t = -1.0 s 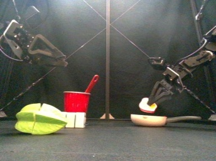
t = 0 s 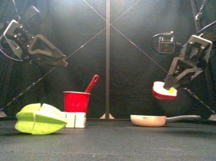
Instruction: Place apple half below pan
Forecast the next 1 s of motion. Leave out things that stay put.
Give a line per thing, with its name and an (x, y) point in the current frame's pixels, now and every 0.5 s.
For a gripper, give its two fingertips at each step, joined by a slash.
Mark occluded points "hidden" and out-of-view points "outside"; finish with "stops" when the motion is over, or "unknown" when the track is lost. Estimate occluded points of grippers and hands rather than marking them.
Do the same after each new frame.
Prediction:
red apple half: (165, 91) (187, 109) (190, 112)
robot's right gripper: (170, 76)/(167, 86) (195, 92)/(185, 102) (192, 90)/(181, 102)

